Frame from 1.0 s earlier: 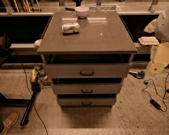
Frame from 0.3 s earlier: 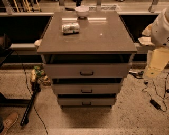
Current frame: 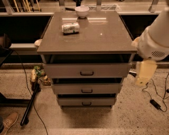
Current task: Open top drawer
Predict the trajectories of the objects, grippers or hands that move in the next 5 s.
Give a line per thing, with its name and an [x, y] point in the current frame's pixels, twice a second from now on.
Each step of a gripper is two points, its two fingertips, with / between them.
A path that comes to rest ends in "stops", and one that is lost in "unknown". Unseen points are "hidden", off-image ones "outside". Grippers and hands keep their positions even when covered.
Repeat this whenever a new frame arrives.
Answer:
gray drawer with black handle: [87, 65] [87, 65] [87, 65] [87, 65] [87, 65] [87, 65] [87, 65] [87, 65] [87, 65] [87, 67] [87, 69]
robot gripper with yellow fingers: [139, 85]/[132, 44] [127, 96]/[119, 59] [121, 102]/[113, 70] [118, 101]/[111, 69] [114, 95]/[107, 65] [111, 88]/[106, 60] [109, 84]/[104, 58] [108, 83]/[104, 60] [105, 80]/[103, 64] [105, 78]/[104, 72] [105, 80]/[104, 74]

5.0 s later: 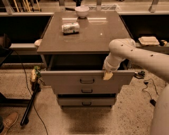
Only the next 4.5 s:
gray drawer with black handle: [87, 69] [87, 69] [87, 69] [87, 69] [87, 70] [88, 72] [88, 75] [88, 77] stops
robot gripper with yellow fingers: [105, 80]/[104, 74] [105, 80]/[104, 74] [105, 80]/[104, 74] [108, 87]/[104, 71] [111, 93]/[105, 70] [112, 93]/[107, 76] [113, 93]/[110, 83] [113, 93]/[111, 87] [113, 93]/[111, 87] [114, 95]/[111, 85]

